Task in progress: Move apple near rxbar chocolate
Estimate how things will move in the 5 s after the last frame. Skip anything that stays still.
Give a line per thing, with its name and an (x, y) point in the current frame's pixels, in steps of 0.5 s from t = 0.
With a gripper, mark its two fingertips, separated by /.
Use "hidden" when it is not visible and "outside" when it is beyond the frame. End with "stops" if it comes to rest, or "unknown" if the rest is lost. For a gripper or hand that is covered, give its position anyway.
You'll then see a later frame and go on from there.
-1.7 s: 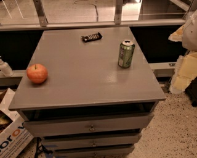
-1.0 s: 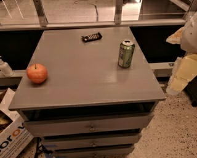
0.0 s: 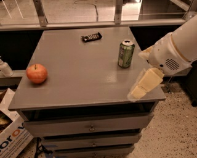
robot gripper with yellow fingers: (130, 99)/(139, 54) (114, 99)/(126, 56) (104, 98)/(118, 56) (96, 95)/(112, 56) (88, 93)/(106, 56) (74, 87)/(93, 50) (58, 84)/(78, 49) (44, 83)/(64, 50) (39, 87)/(60, 53) (39, 91)/(59, 56) (36, 94)/(55, 59)

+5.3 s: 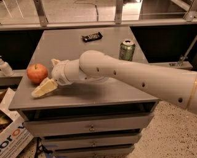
red apple: (37, 74) (32, 73) (31, 72) (39, 61) (47, 56) (55, 54) (71, 49) (82, 43) (93, 36) (97, 34) (97, 36)
green soda can: (126, 54) (126, 54) (126, 54) (126, 54) (126, 54) (126, 54) (126, 54) (129, 52) (131, 51) (134, 49) (134, 49)
robot gripper with yellow fingers: (33, 95)/(52, 60) (21, 87)/(38, 63) (17, 81)/(33, 63) (26, 68)/(42, 54) (35, 61)/(50, 48) (44, 58)/(59, 46) (60, 53)/(75, 43) (72, 45)/(86, 37) (83, 37)/(98, 31) (87, 35)/(102, 29) (87, 38)/(102, 32)

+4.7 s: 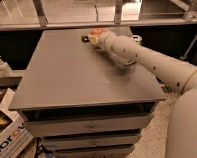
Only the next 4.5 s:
red apple: (98, 35) (96, 37) (95, 38) (94, 38) (93, 38) (93, 38) (93, 40) (92, 42) (91, 42) (90, 43)
robot gripper with yellow fingers: (88, 36)/(103, 30) (86, 38)/(101, 33) (85, 39)/(100, 34) (85, 39)/(100, 34) (83, 41)/(100, 35) (82, 44)/(101, 36) (80, 45)/(105, 36) (80, 48)/(110, 36) (83, 51)/(115, 39) (87, 55)/(119, 42)

